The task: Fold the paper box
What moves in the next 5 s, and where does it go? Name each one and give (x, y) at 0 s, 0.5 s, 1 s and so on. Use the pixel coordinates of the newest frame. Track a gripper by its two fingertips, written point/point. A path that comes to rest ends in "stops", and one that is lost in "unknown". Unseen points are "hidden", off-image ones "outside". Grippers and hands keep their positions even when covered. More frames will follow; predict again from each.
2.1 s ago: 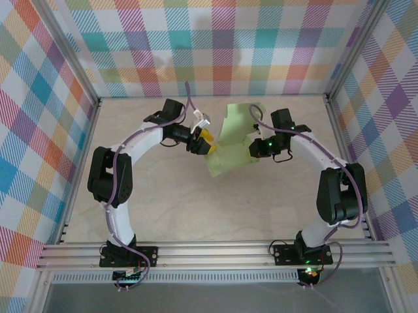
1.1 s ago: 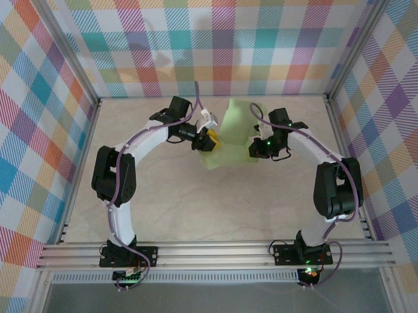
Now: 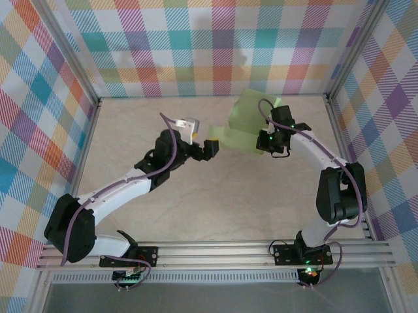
robot's left gripper: (197, 133)/(217, 140) (210, 141)/(228, 144) (218, 138)/(229, 137) (227, 139)/(237, 138) (228, 147)/(239, 148) (189, 131)/(206, 130) (191, 139)/(201, 129) (209, 130)/(212, 125) (219, 128)/(221, 124) (220, 132)/(222, 130) (221, 138)/(223, 136)

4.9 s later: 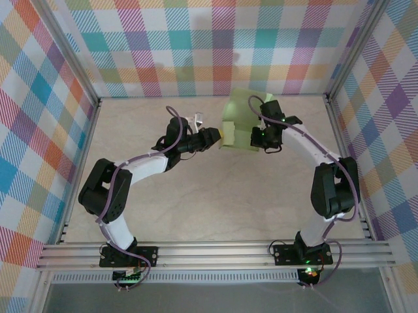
light green paper box: (245, 122) (238, 123) (233, 124) (230, 125) (225, 124) (219, 123) (215, 123) stops
robot's left gripper: (221, 137)/(224, 135) (219, 140)/(222, 138) (213, 145)/(219, 143) (211, 147)/(218, 145) (210, 148)/(213, 147) (209, 145)/(210, 145) (201, 146)/(207, 144) (197, 140)/(209, 137) (191, 144)/(203, 140) (196, 143)/(201, 141) (198, 145)/(201, 143)
robot's right gripper: (255, 143)/(255, 143) (253, 144)/(254, 144) (250, 144)/(251, 144) (249, 143)/(249, 143) (246, 142)/(247, 142) (243, 137)/(244, 137) (236, 138)/(237, 138) (235, 138)/(236, 138) (235, 141)/(236, 141) stops

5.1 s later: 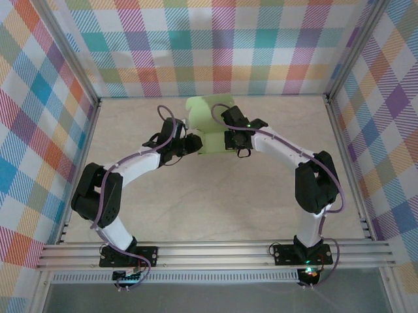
light green paper box: (214, 125) (212, 125) (208, 127) (207, 126) (206, 125) (206, 125) (212, 124) (219, 133) (225, 143) stops
robot's left gripper: (198, 144)/(201, 143) (198, 146)/(201, 145) (197, 148)/(198, 148) (195, 148)/(198, 148) (196, 148)/(197, 148) (193, 146)/(201, 144) (183, 146)/(204, 140) (170, 148)/(192, 142) (167, 148)/(189, 143) (170, 149)/(191, 144) (171, 149)/(192, 144)
robot's right gripper: (234, 142)/(235, 142) (234, 142)/(235, 142) (231, 142)/(232, 142) (229, 141)/(230, 141) (229, 140)/(230, 140) (229, 139)/(230, 139) (231, 138)/(232, 138) (238, 146)/(239, 146) (238, 158)/(245, 158) stops

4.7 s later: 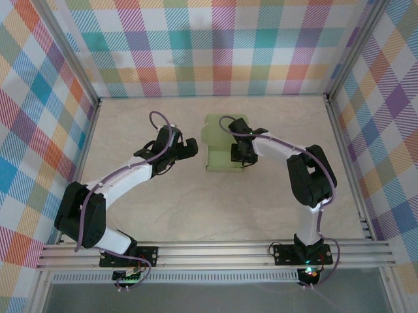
light green paper box: (226, 143) (224, 143) (225, 143) (229, 143) (230, 143) (230, 143) (231, 142) (232, 142) stops
robot's left gripper: (170, 150)/(191, 145) (170, 149)/(192, 144) (168, 153)/(189, 148) (167, 156)/(188, 151) (167, 156)/(188, 151) (167, 156)/(188, 151) (168, 156)/(188, 151) (168, 157)/(189, 152) (169, 156)/(190, 151) (174, 157)/(194, 151) (195, 157)/(211, 152)
robot's right gripper: (236, 158)/(245, 158) (240, 157)/(241, 158) (242, 160)/(243, 160) (247, 159)/(247, 159) (245, 156)/(251, 155) (243, 154)/(251, 153) (247, 155)/(249, 155) (249, 155)/(249, 155) (249, 155)/(252, 155) (247, 152)/(257, 153) (251, 147)/(257, 150)

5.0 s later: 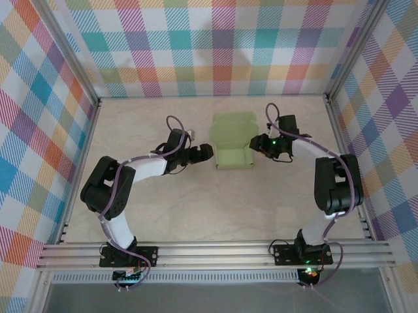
robot's left gripper: (195, 157)/(211, 152) (205, 159)/(217, 155) (208, 160)/(216, 157) stops
robot's right gripper: (251, 146)/(257, 150) (251, 150)/(255, 154) (250, 151)/(253, 155) (250, 152)/(253, 157) (251, 156)/(254, 160) (250, 154)/(253, 159) (249, 154)/(252, 160) (248, 155)/(251, 160) (247, 156)/(250, 160) stops

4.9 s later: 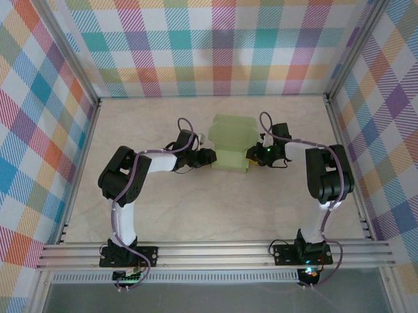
light green paper box: (233, 143) (233, 144) (235, 145) (239, 145) (242, 144) (242, 144) (241, 144) (240, 143) stops
robot's left gripper: (211, 161)/(216, 159) (211, 161)/(217, 159) (212, 161)/(218, 159) (211, 161)/(216, 159) (211, 158)/(217, 156) (210, 155)/(217, 154) (214, 157)/(220, 156) (220, 154)/(224, 153) (218, 155)/(223, 154) (215, 151)/(221, 150) (217, 156)/(221, 155)
robot's right gripper: (246, 158)/(248, 160) (248, 160)/(250, 161) (254, 159)/(255, 159) (258, 160)/(259, 160) (254, 163)/(262, 162) (251, 160)/(262, 161) (249, 157)/(259, 160) (247, 155)/(254, 157) stops

